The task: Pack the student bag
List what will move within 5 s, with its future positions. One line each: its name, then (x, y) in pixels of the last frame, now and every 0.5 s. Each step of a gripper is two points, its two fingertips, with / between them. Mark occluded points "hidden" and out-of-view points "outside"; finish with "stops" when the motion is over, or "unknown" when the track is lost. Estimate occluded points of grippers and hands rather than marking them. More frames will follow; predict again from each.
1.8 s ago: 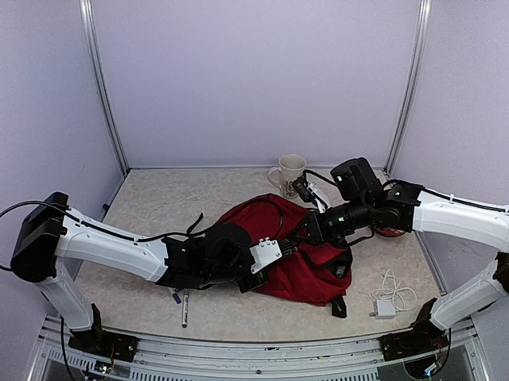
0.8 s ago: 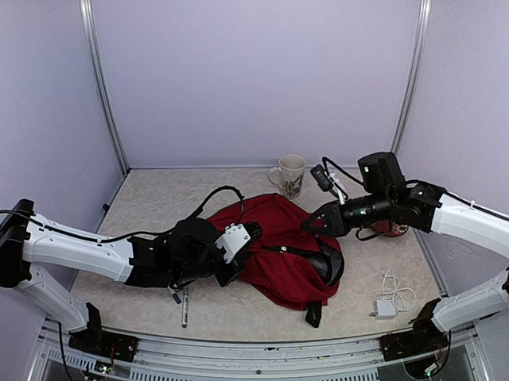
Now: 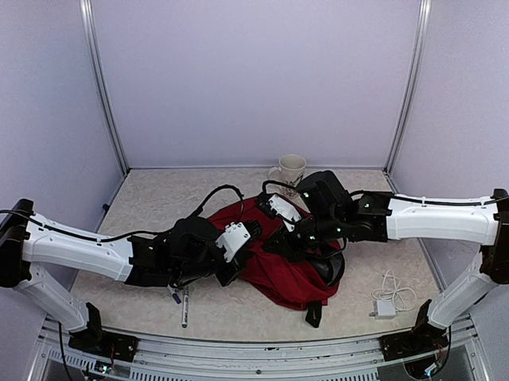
red backpack: (277, 251) (278, 250) (278, 249) (277, 249) (278, 248) (280, 246) (276, 247) (270, 249) (268, 251) (266, 254) (264, 257)
robot's left gripper: (252, 253)/(252, 253) (253, 250)/(253, 250) (251, 251)/(251, 251) (249, 248)/(249, 248) (244, 254)/(244, 255) (289, 222)/(307, 252) (300, 253)/(300, 254) (273, 261)/(273, 262) (262, 258)/(275, 290) (310, 266)/(313, 271) (296, 273)/(296, 274)
robot's right gripper: (265, 245)/(266, 244) (266, 241)/(269, 238) (271, 233)/(271, 233) (307, 233)/(307, 233) (325, 224)/(325, 224) (315, 218)/(316, 218) (317, 218)/(317, 217) (337, 211)/(337, 211) (316, 222)/(316, 222) (314, 219)/(314, 219) (320, 219)/(320, 219)

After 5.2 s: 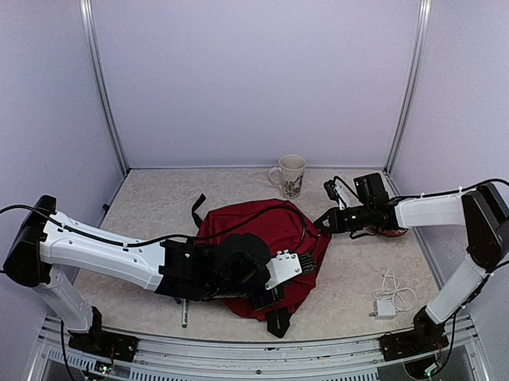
red backpack: (263, 258) (263, 259) (263, 259) (263, 259) (263, 260) (262, 263) (262, 263) (269, 262) (273, 261) (272, 262) (290, 260)
robot's left gripper: (291, 282)/(291, 283) (287, 284)/(288, 285) (287, 286)/(287, 287) (290, 289)/(291, 290) (294, 292)/(297, 319) (274, 242)/(285, 273) (246, 273)/(256, 284) (278, 296)/(286, 312) (260, 212)/(282, 231) (215, 223)/(238, 230) (240, 234)/(240, 234)
robot's right gripper: (317, 224)/(317, 224) (314, 226)/(314, 226) (315, 228)/(315, 228) (320, 231)/(321, 231) (321, 227)/(327, 226) (308, 222)/(317, 219) (299, 285)/(309, 282) (324, 263)/(334, 263) (324, 228)/(347, 226) (331, 272)/(342, 272) (348, 228)/(349, 228)

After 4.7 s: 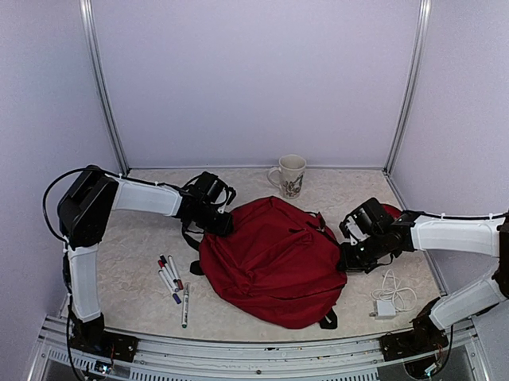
red backpack: (273, 262) (302, 258) (320, 259) (317, 268) (309, 274) (309, 272) (307, 270) (303, 268) stops
white charger with cable: (392, 297) (392, 297) (392, 297) (392, 297) (393, 296) (395, 293) (399, 289) (404, 283) stops
robot's left gripper: (225, 228)/(232, 230) (258, 245)/(258, 245) (300, 289)/(303, 295) (274, 240)/(292, 267) (239, 246)/(262, 260) (248, 269)/(254, 273) (256, 303)/(269, 321) (221, 245)/(243, 251) (228, 269)/(248, 272) (239, 273)/(249, 274) (247, 274)/(248, 274)
robot's right gripper: (339, 266)/(339, 266) (354, 207)/(355, 207) (322, 194)/(322, 194) (302, 193)/(320, 189) (346, 246)/(373, 242) (343, 248)/(355, 245) (275, 209)/(287, 206) (285, 203)/(298, 198) (267, 274)/(276, 269) (264, 278)/(273, 273) (269, 274)/(269, 274)

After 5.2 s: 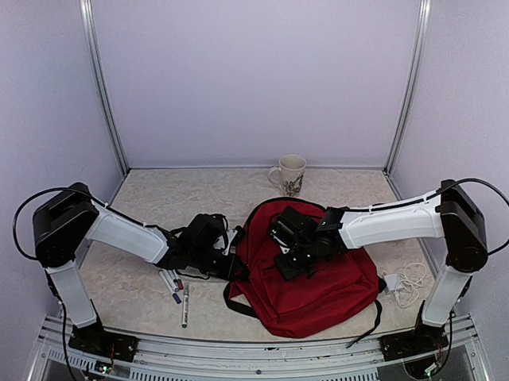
robot's left gripper: (246, 273)/(247, 273) (242, 269)/(244, 269) (234, 266)/(244, 270) (262, 236)/(283, 257) (266, 246)/(280, 266) (269, 245)/(274, 251) (271, 248)/(271, 248) (268, 244)/(268, 244) (268, 242)/(268, 242) (220, 211)/(250, 220) (187, 274)/(210, 276)
robot's right gripper: (285, 267)/(285, 267) (344, 248)/(345, 248) (339, 244)/(346, 243) (319, 236)/(328, 235) (314, 247)/(323, 247) (313, 248)/(322, 247) (286, 256)/(295, 251) (280, 278)/(285, 271) (285, 269)/(285, 269) (288, 267)/(288, 267) (289, 264)/(289, 263)

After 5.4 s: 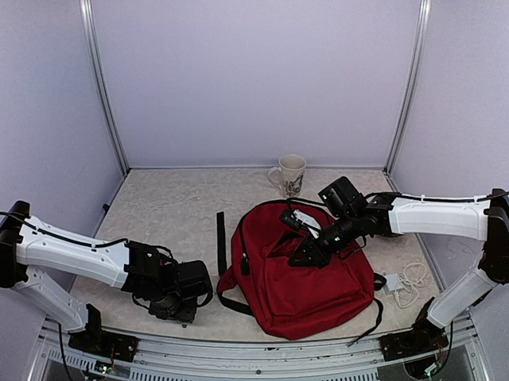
white pen with green tip: (185, 306) (185, 306) (185, 306) (221, 259) (277, 223) (298, 240) hidden hidden hidden hidden hidden
robot's left gripper: (177, 313)/(192, 315) (182, 313)/(193, 314) (187, 314)/(189, 315) (213, 259)/(216, 259) (280, 225)/(282, 225) (293, 253)/(295, 254) (290, 258)/(291, 260) (277, 242)/(290, 254) (261, 232)/(281, 245) (258, 235)/(278, 248) (174, 250)/(193, 249)
robot's right gripper: (289, 263)/(290, 263) (290, 263)/(290, 263) (290, 263)/(290, 263) (291, 264)/(291, 263) (290, 260)/(290, 260) (290, 260)/(290, 260) (293, 258)/(293, 257) (294, 254)/(295, 254) (293, 247)/(299, 236) (299, 234)/(307, 230) (302, 231)/(311, 227)

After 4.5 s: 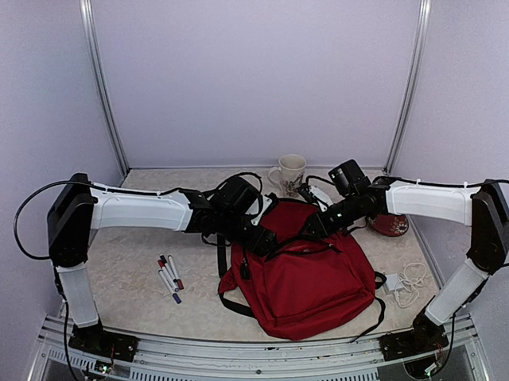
blue-capped marker: (169, 287) (169, 287) (169, 287) (169, 287) (167, 287) (163, 289) (159, 290) (165, 279) (213, 228) (242, 202) (255, 200)
robot's left gripper: (255, 233)/(276, 245) (169, 256)/(186, 255) (160, 279)/(167, 277) (165, 283)/(171, 281) (162, 284)/(166, 283) (155, 288)/(163, 286) (157, 287)/(159, 287) (160, 275)/(162, 275) (217, 203)/(220, 203) (242, 196)/(245, 197) (239, 196)/(251, 198)
robot's right gripper: (300, 235)/(307, 231) (302, 231)/(311, 227) (305, 236)/(314, 232) (307, 235)/(316, 231) (307, 234)/(316, 230) (307, 234)/(317, 230) (307, 234)/(317, 230) (303, 229)/(312, 225) (259, 199)/(265, 193) (239, 187)/(243, 185) (238, 185)/(238, 184)

